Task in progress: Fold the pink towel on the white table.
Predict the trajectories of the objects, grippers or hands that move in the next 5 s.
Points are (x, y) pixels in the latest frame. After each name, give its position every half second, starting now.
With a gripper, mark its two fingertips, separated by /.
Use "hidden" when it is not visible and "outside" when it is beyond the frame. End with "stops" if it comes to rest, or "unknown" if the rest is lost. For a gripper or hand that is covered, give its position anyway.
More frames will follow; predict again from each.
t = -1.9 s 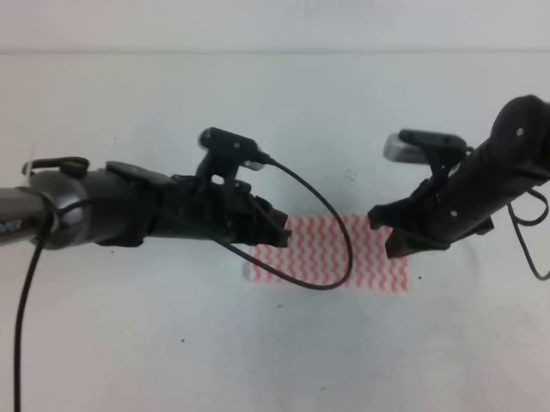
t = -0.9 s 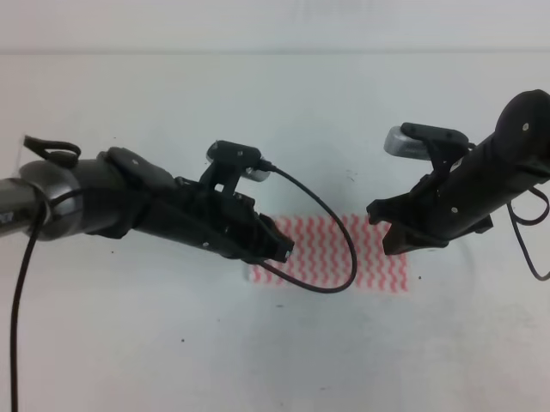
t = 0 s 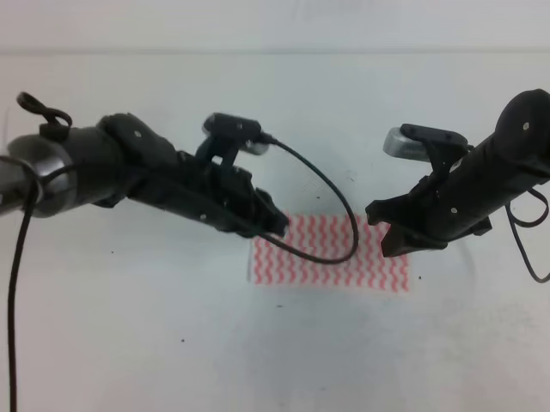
pink zigzag towel: (329, 252) (329, 252) (331, 253) (339, 257) (339, 257) (340, 256) (341, 256) (338, 254) (328, 255) (321, 258) (324, 258)
robot's left gripper: (273, 238)/(273, 238) (276, 227)/(276, 227) (277, 244)/(277, 244) (281, 242)/(281, 242) (282, 236)/(282, 236) (280, 240)/(280, 241) (280, 260)/(280, 260) (280, 265)/(281, 265) (280, 266)/(280, 266) (281, 245)/(281, 245) (281, 254)/(281, 254)
robot's right gripper: (386, 249)/(386, 249) (386, 246)/(386, 246) (394, 231)/(396, 231) (399, 233)/(426, 237) (391, 253)/(429, 259) (386, 261)/(423, 269) (392, 263)/(418, 268) (400, 249)/(402, 249) (363, 233)/(363, 233) (355, 234)/(356, 234) (356, 235)/(356, 235)

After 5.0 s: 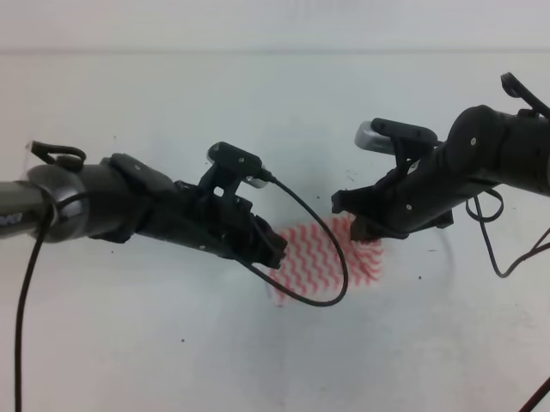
pink zigzag towel: (324, 258) (324, 258) (314, 260) (314, 261) (311, 261) (311, 259) (308, 260) (307, 261) stops
robot's left gripper: (281, 254)/(281, 254) (282, 269)/(282, 269) (281, 270)/(281, 270) (281, 268)/(281, 268) (275, 274)/(275, 274) (275, 277)/(275, 277) (275, 278)/(275, 278) (276, 277)/(276, 277) (275, 274)/(275, 274) (274, 271)/(274, 272) (262, 248)/(262, 248)
robot's right gripper: (356, 235)/(356, 235) (352, 235)/(352, 236) (327, 230)/(327, 230) (319, 240)/(319, 240) (318, 240)/(318, 240) (309, 238)/(310, 238) (299, 239)/(300, 239) (295, 248)/(296, 248) stops

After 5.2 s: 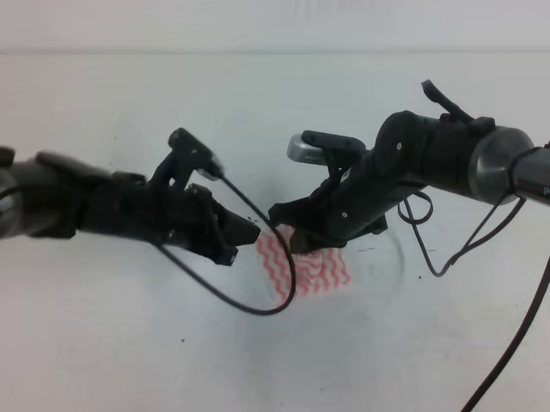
robot's left gripper: (261, 249)/(261, 250) (271, 266)/(271, 267) (272, 269)/(273, 270) (271, 271)/(271, 271) (268, 270)/(268, 270) (260, 269)/(260, 269) (259, 268)/(259, 269) (259, 269)/(259, 269) (258, 267)/(259, 267) (255, 255)/(255, 256) (248, 250)/(248, 250)
robot's right gripper: (294, 247)/(295, 247) (294, 247)/(295, 247) (282, 247)/(295, 249) (261, 244)/(295, 253) (279, 241)/(296, 243) (287, 259)/(289, 259) (285, 285)/(286, 285) (282, 281)/(283, 281) (276, 261)/(277, 261) (269, 246)/(269, 246) (266, 251)/(266, 251)

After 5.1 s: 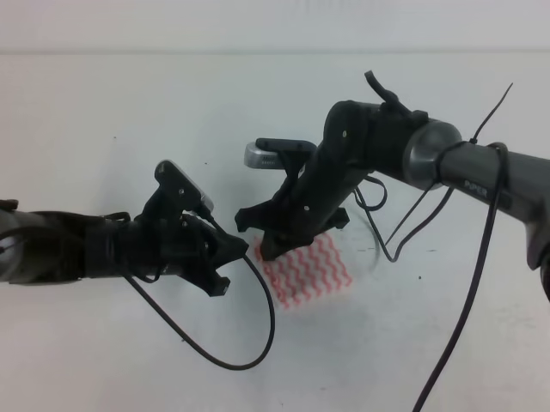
pink zigzag towel: (302, 266) (302, 267) (301, 270) (295, 263) (289, 253) (286, 247) (294, 256) (297, 259) stops
robot's left gripper: (247, 251)/(248, 251) (245, 251)/(245, 251) (245, 251)/(245, 251) (248, 240)/(248, 241) (275, 219)/(276, 219) (302, 222)/(302, 223) (317, 239)/(318, 239) (319, 233)/(319, 233) (313, 268)/(313, 269) (304, 220)/(304, 221) (243, 164)/(244, 164)
robot's right gripper: (266, 252)/(266, 252) (275, 254)/(275, 254) (286, 286)/(286, 286) (272, 259)/(272, 259) (323, 210)/(323, 210) (348, 194)/(348, 194) (346, 193)/(346, 193) (346, 193)/(346, 193) (345, 193)/(345, 193) (352, 161)/(352, 161) (400, 135)/(400, 135)

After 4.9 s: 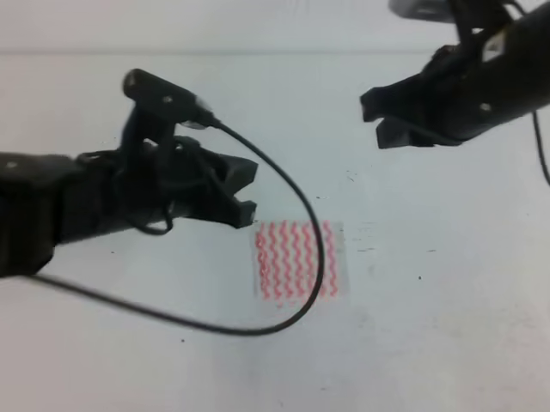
robot's left gripper: (257, 171)/(258, 171) (162, 156)/(162, 157) (30, 264)/(30, 264) outside (3, 344)/(3, 344) outside outside outside outside outside outside
robot's right gripper: (384, 133)/(384, 133) (495, 184)/(495, 184) outside outside outside outside outside outside stops

